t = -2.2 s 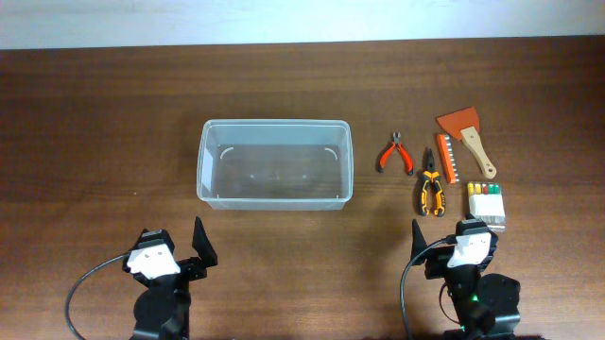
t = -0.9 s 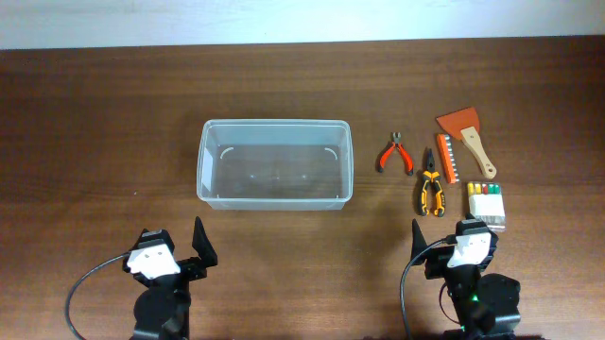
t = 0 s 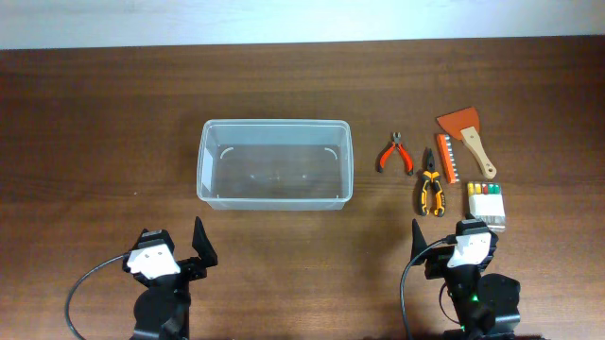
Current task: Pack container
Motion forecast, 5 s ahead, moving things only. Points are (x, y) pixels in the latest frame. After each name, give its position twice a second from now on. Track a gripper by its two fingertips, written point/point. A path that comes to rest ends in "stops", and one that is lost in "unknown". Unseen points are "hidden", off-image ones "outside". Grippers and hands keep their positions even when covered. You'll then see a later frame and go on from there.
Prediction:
robot's right gripper: (416, 221)/(465, 214) (416, 221)/(465, 214) (412, 223)/(460, 214) (432, 191)/(487, 185) (426, 118)/(481, 115) (409, 133)/(455, 130) (413, 135)/(456, 129) (409, 145)/(443, 138) (391, 154)/(421, 147) (391, 161)/(416, 155) (395, 165)/(419, 160)

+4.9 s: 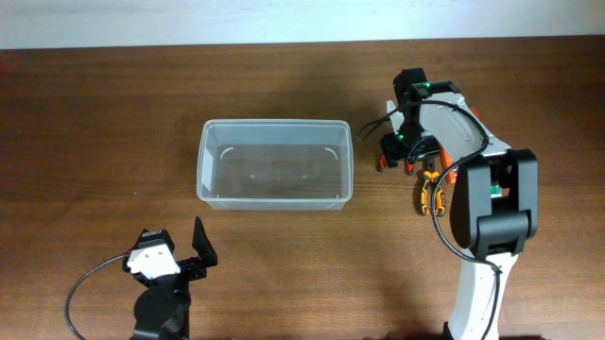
small red-handled cutters: (396, 155) (396, 155) (398, 155) (400, 132) (404, 93) (327, 87) (280, 140) (279, 176) (278, 184) stops
robot's right gripper: (391, 166)/(416, 160) (404, 164)/(427, 160) (401, 162)/(415, 159) (407, 164)/(408, 164) (414, 105)/(415, 105) (337, 87)/(338, 86) (289, 131)/(289, 129) (289, 172)/(289, 171) (285, 191)/(288, 156) (311, 124)/(345, 99) (421, 85)/(468, 84)

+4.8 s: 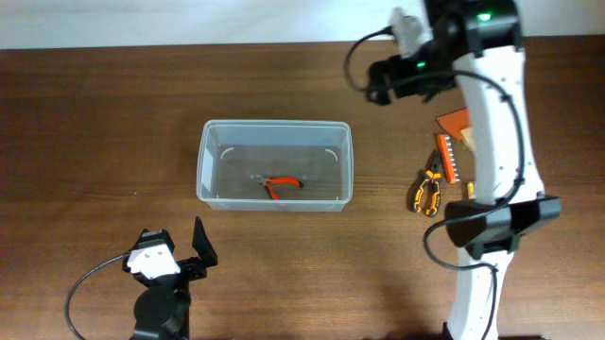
orange scraper with wooden handle: (467, 139) (467, 139) (467, 139) (467, 139) (467, 139) (467, 139) (467, 139) (466, 140) (433, 84) (391, 13) (347, 76)
robot's right gripper: (371, 95)/(415, 86) (474, 87)/(526, 88) (475, 126)/(522, 124) (459, 164)/(498, 158) (461, 155)/(497, 145) (461, 155)/(495, 143) (464, 157)/(484, 150) (474, 155)/(476, 154) (500, 89)/(503, 88) (397, 31)/(401, 29) (309, 128)/(309, 125)

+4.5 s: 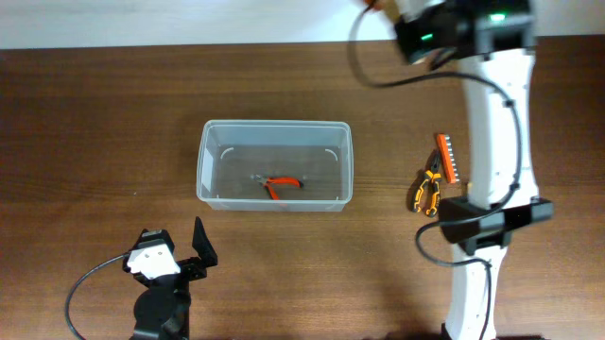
orange scraper with wooden handle: (391, 13) (347, 76) (302, 139) (285, 165) stops
robot's right gripper: (397, 31)/(401, 29) (309, 128)/(309, 125) (307, 171)/(307, 168) (290, 170)/(298, 140) (326, 108)/(366, 82) (423, 108)/(473, 105) (435, 136)/(486, 135) (425, 174)/(472, 175) (424, 156)/(470, 157) (427, 161)/(472, 157) (418, 167)/(451, 172)

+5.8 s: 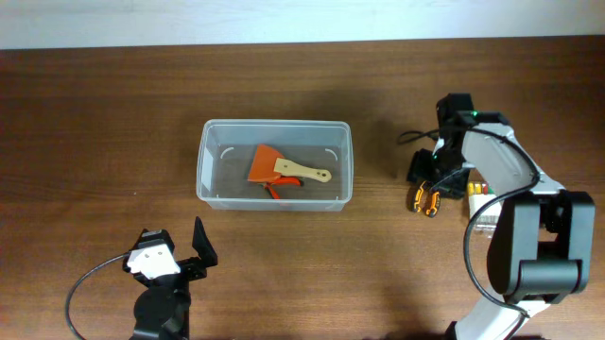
yellow and black long-nose pliers: (428, 187) (428, 187) (427, 185) (429, 181) (402, 147) (353, 121) (304, 140) (296, 156) (288, 172) (283, 182) (283, 182)
robot's right gripper: (411, 184)/(438, 194) (398, 193)/(424, 203) (407, 195)/(415, 199) (413, 200)/(415, 201) (417, 122)/(420, 122) (338, 136)/(340, 133) (299, 159)/(299, 157) (295, 178)/(295, 175) (292, 188)/(300, 158) (402, 107)/(436, 91) (509, 108)/(555, 110)

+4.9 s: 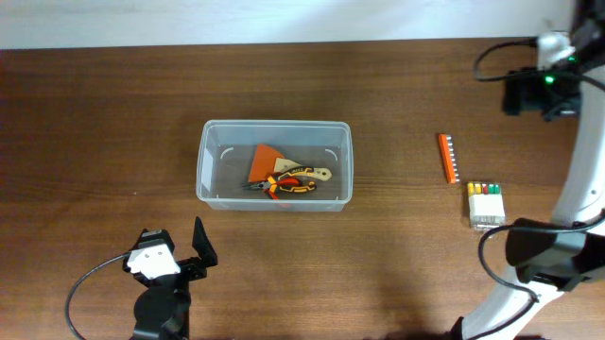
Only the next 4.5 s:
orange bit holder strip: (448, 158) (448, 158) (448, 158) (448, 158) (448, 158) (448, 158) (447, 158) (443, 152) (443, 111) (392, 67)
robot's right gripper: (503, 106)/(549, 107) (502, 125)/(540, 129) (484, 148)/(515, 150) (444, 151)/(472, 146) (430, 155)/(457, 146) (426, 166)/(454, 158) (430, 165)/(451, 160) (437, 165)/(444, 163) (444, 112)/(452, 110) (384, 68)/(392, 64)

